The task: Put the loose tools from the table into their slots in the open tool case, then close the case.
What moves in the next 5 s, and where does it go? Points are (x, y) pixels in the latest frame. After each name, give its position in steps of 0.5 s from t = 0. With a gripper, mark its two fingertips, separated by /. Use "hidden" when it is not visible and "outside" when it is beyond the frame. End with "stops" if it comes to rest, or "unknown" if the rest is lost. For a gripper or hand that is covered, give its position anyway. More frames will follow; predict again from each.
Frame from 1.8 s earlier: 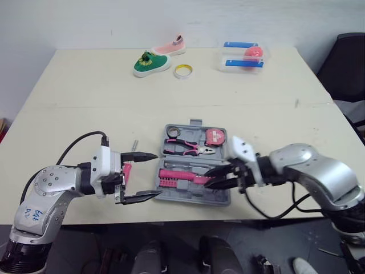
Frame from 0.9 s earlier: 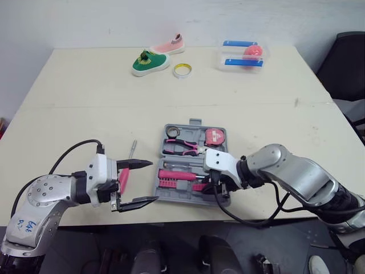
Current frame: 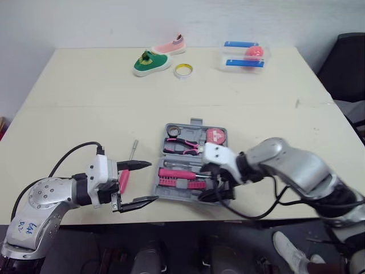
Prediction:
pink-handled screwdriver: (127, 169) (127, 169) (127, 169) (127, 169) (125, 170) (122, 171) (123, 171) (129, 168) (145, 172) (168, 180) (187, 187)
left gripper: (152, 164)/(159, 197) (149, 166)/(155, 198) (148, 167)/(154, 200) (141, 164)/(149, 196) (106, 162)/(122, 187) (45, 170)/(71, 184) (53, 158)/(81, 172) (98, 167)/(121, 175) (129, 173)/(146, 180) (152, 175)/(161, 186) (172, 178)/(174, 192)
right gripper: (200, 170)/(198, 199) (202, 170)/(202, 179) (201, 179)/(201, 183) (202, 177)/(202, 180) (235, 167)/(231, 173) (306, 150)/(291, 166) (301, 130)/(285, 152) (265, 144)/(260, 176) (254, 152)/(253, 187) (260, 155)/(258, 188) (264, 158)/(261, 190)

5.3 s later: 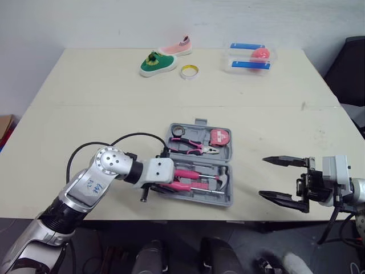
grey tool case: (197, 164) (197, 164) (197, 164) (197, 164) (197, 164) (197, 164) (197, 164) (196, 164) (194, 162) (192, 159) (191, 158)
left gripper: (178, 179)/(177, 192) (187, 184)/(185, 200) (196, 168)/(193, 186) (195, 190)/(194, 195) (194, 178)/(192, 183) (190, 167)/(187, 172) (178, 161)/(176, 164) (167, 154)/(166, 157) (164, 146)/(163, 149) (161, 139)/(160, 142) (160, 136)/(160, 139)
right gripper: (262, 159)/(258, 192) (262, 160)/(258, 194) (263, 161)/(258, 192) (263, 164)/(258, 195) (266, 162)/(257, 189) (264, 160)/(253, 182) (243, 162)/(239, 173) (227, 161)/(227, 164) (226, 153)/(226, 156) (224, 145)/(225, 147) (221, 140)/(222, 143)

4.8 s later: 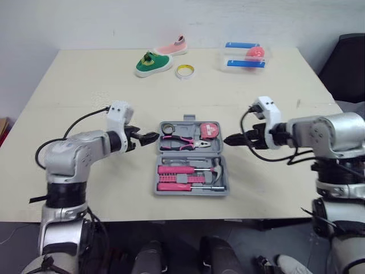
grey tool case: (191, 158) (190, 158) (189, 158) (188, 151) (187, 145) (189, 149) (190, 153) stops
pink bit holder: (196, 179) (195, 179) (195, 179) (193, 175) (191, 170) (193, 174) stops
pink-handled screwdriver: (190, 187) (189, 187) (189, 187) (187, 183) (185, 178) (187, 181) stops
left gripper: (159, 134)/(159, 137) (162, 138)/(162, 141) (164, 140)/(163, 143) (160, 133)/(161, 137) (146, 130)/(150, 136) (117, 144)/(128, 156) (99, 154)/(114, 170) (123, 147)/(132, 158) (147, 140)/(150, 146) (161, 135)/(161, 139) (162, 135)/(162, 139)
right gripper: (224, 140)/(224, 142) (218, 141)/(219, 143) (214, 139)/(215, 142) (214, 133)/(215, 136) (226, 132)/(224, 139) (250, 139)/(241, 155) (266, 145)/(252, 166) (246, 144)/(237, 159) (226, 144)/(222, 151) (213, 142)/(213, 145) (214, 139)/(214, 142)

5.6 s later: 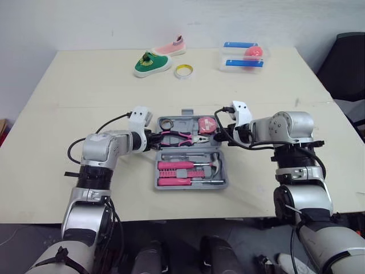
grey tool case: (190, 153) (190, 155) (190, 161) (189, 174) (189, 175) (190, 173) (189, 168) (184, 159) (185, 159) (182, 159) (179, 159)
left gripper: (164, 135)/(163, 139) (160, 137)/(160, 140) (153, 140)/(155, 144) (101, 159)/(114, 172) (112, 160)/(122, 171) (138, 156)/(143, 163) (159, 155)/(159, 158) (163, 159)/(162, 162) (196, 144)/(195, 146) (204, 150)/(204, 152) (198, 152)/(198, 154)
right gripper: (214, 136)/(214, 139) (219, 137)/(218, 141) (226, 141)/(223, 145) (260, 150)/(248, 169) (249, 163)/(240, 179) (227, 176)/(222, 185) (208, 181)/(209, 184) (209, 159)/(210, 162) (216, 165)/(216, 168) (207, 164)/(207, 167) (200, 165)/(200, 168)

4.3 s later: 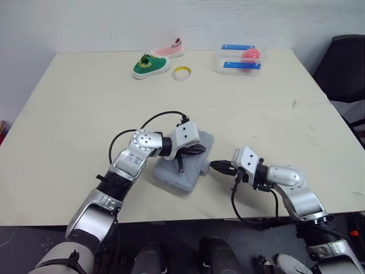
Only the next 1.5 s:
left gripper: (206, 148)/(206, 150) (201, 152)/(200, 155) (195, 150)/(194, 153) (131, 148)/(143, 164)
right gripper: (210, 163)/(210, 166) (202, 166)/(202, 169) (197, 163)/(197, 166) (243, 138)/(237, 161)

